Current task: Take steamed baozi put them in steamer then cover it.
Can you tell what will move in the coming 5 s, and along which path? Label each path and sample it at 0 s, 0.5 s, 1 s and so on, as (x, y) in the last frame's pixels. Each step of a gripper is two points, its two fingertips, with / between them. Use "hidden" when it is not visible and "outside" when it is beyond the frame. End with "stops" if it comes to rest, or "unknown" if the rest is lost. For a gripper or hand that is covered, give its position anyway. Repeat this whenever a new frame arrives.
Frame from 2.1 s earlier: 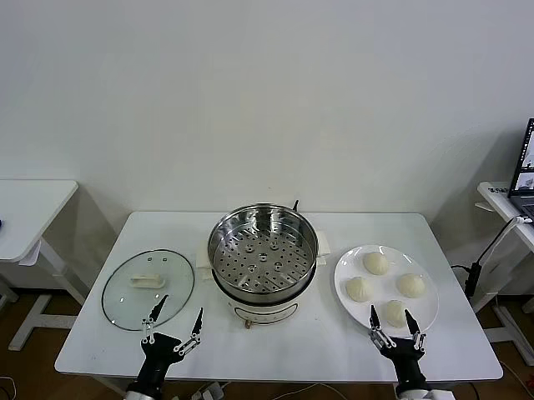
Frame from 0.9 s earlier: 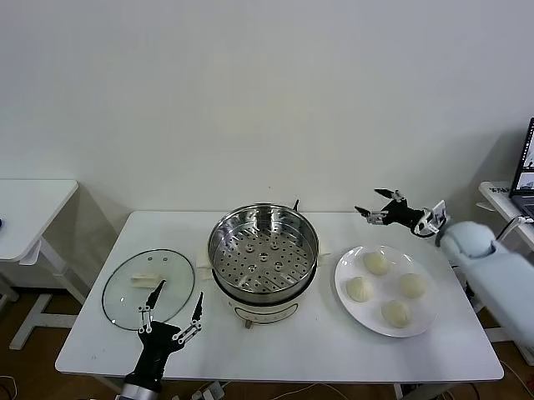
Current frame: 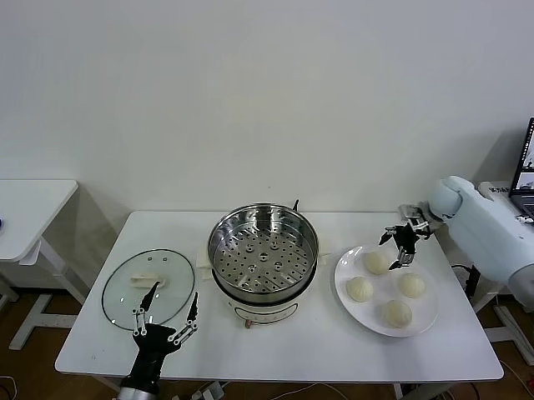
white baozi: (376, 263) (376, 263) (375, 260) (365, 241) (327, 211) (288, 210) (272, 226) (266, 233) stops
robot's left gripper: (156, 282)/(197, 292) (154, 284)/(194, 293) (151, 284)/(192, 292) (151, 281)/(192, 289) (150, 279)/(192, 288) (148, 278)/(191, 286) (144, 276)/(187, 284) (142, 276)/(186, 283) (146, 275)/(189, 282) stops
robot's right gripper: (384, 244)/(393, 270) (378, 249)/(387, 273) (376, 252)/(384, 272) (370, 233)/(380, 252) (311, 195)/(332, 210) (269, 212)/(294, 220) (259, 228)/(283, 234) (254, 228)/(283, 234) (289, 198)/(314, 218) (355, 232)/(370, 258) (364, 266)/(375, 294)

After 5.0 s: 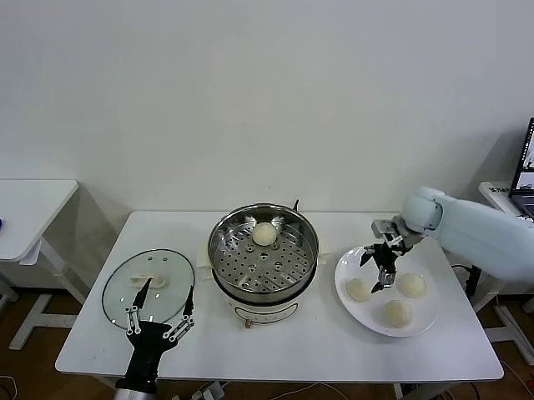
white baozi: (360, 289) (360, 289) (359, 288) (357, 247) (325, 244) (286, 250) (247, 256) (238, 258) stops
robot's right gripper: (364, 266)/(375, 294) (358, 274)/(367, 301) (358, 277)/(365, 298) (355, 240)/(365, 260) (299, 217)/(311, 237) (255, 237)/(265, 257) (238, 247)/(248, 267) (231, 244)/(244, 270) (267, 223)/(283, 250) (364, 233)/(379, 261) (388, 279)/(403, 308)

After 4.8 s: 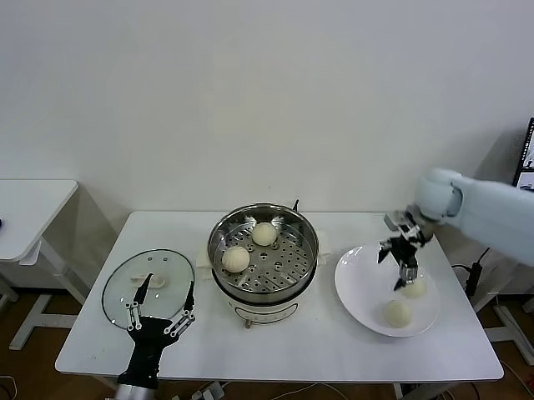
white baozi: (397, 313) (397, 313) (397, 313) (391, 297) (345, 230) (322, 246) (298, 262) (275, 278) stops
robot's right gripper: (384, 265)/(399, 293) (390, 293)/(404, 321) (395, 301)/(407, 326) (386, 284)/(398, 305) (333, 220)/(353, 239) (278, 236)/(304, 243) (267, 267)/(294, 266) (263, 282)/(293, 278) (263, 265)/(297, 264) (328, 203)/(352, 227) (400, 232)/(412, 259)

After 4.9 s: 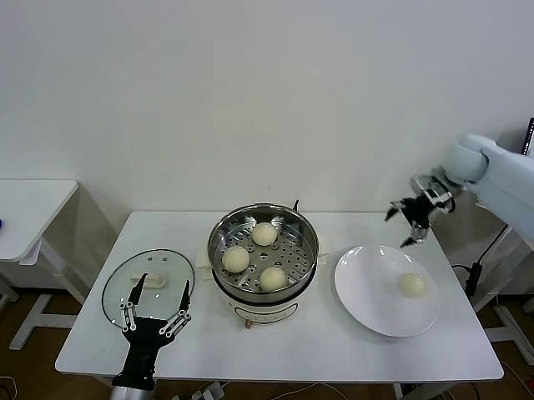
white baozi: (411, 285) (412, 285) (413, 284) (412, 279) (380, 239) (328, 223) (295, 236) (293, 247) (296, 251) stops
robot's left gripper: (143, 274)/(187, 280) (144, 276)/(187, 283) (142, 276)/(186, 283) (143, 273)/(187, 280) (147, 271)/(192, 279) (148, 270)/(193, 277) (143, 268)/(188, 275) (140, 269)/(185, 275) (137, 269)/(182, 275) (136, 267)/(182, 273) (132, 253)/(177, 260)
robot's right gripper: (393, 223)/(406, 250) (413, 261)/(423, 288) (411, 272)/(420, 298) (411, 272)/(419, 292) (387, 230)/(396, 251) (324, 209)/(333, 230) (293, 227)/(303, 247) (291, 239)/(301, 258) (293, 238)/(306, 262) (276, 223)/(288, 251) (267, 141)/(256, 174)

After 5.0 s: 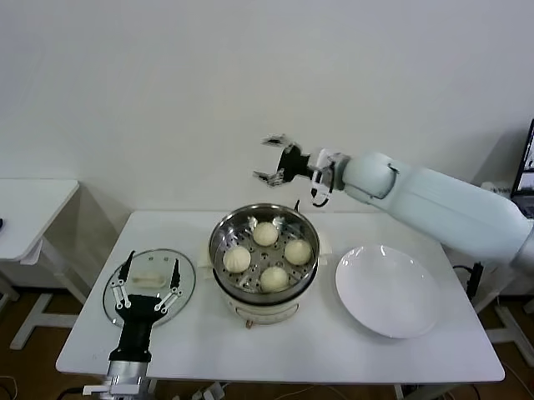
glass lid with cream handle: (149, 289) (149, 289) (149, 289) (149, 289) (149, 289) (149, 289) (149, 289) (146, 289) (162, 262) (196, 236) (248, 242)
robot's left gripper: (132, 253)/(177, 260) (130, 249)/(169, 261) (145, 265)/(164, 282) (145, 271)/(155, 289) (140, 261)/(148, 279) (140, 253)/(148, 270) (143, 257)/(147, 268) (145, 262)/(146, 265) (137, 240)/(139, 242) (178, 202)/(181, 205) (237, 207)/(238, 211)
robot's right gripper: (267, 141)/(256, 174) (351, 137)/(318, 151) (396, 196)/(362, 197) (402, 230)/(368, 229) (401, 242)/(367, 240) (401, 247)/(367, 245) (400, 244)/(366, 242) (400, 242)/(365, 240) (402, 241)/(367, 239) (403, 242)/(369, 239) (403, 245)/(369, 242)

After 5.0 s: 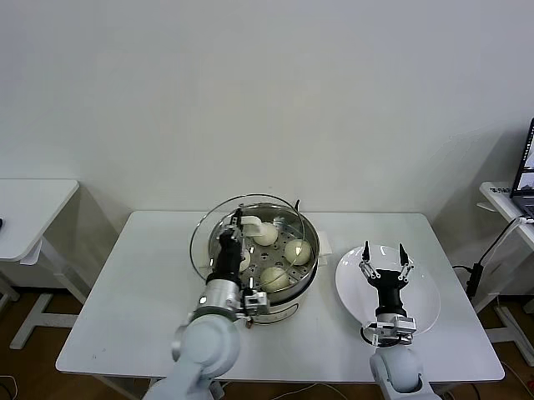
glass lid with cream handle: (248, 242) (255, 244) (262, 246) stops
robot's left gripper: (237, 207)/(238, 211) (257, 211)/(258, 214) (261, 215)/(261, 218) (263, 214)/(263, 217) (262, 215)/(262, 218) (261, 211)/(262, 227) (254, 217)/(259, 242) (205, 190)/(231, 211) (152, 212)/(187, 222) (148, 240)/(183, 246) (158, 255)/(193, 262)
robot's right gripper: (403, 245)/(369, 242) (401, 247)/(367, 244) (401, 247)/(367, 244) (400, 247)/(366, 244) (400, 247)/(367, 244) (401, 247)/(367, 243) (400, 246)/(366, 243) (400, 248)/(366, 246) (397, 260)/(365, 257) (398, 269)/(366, 266) (400, 276)/(368, 273)

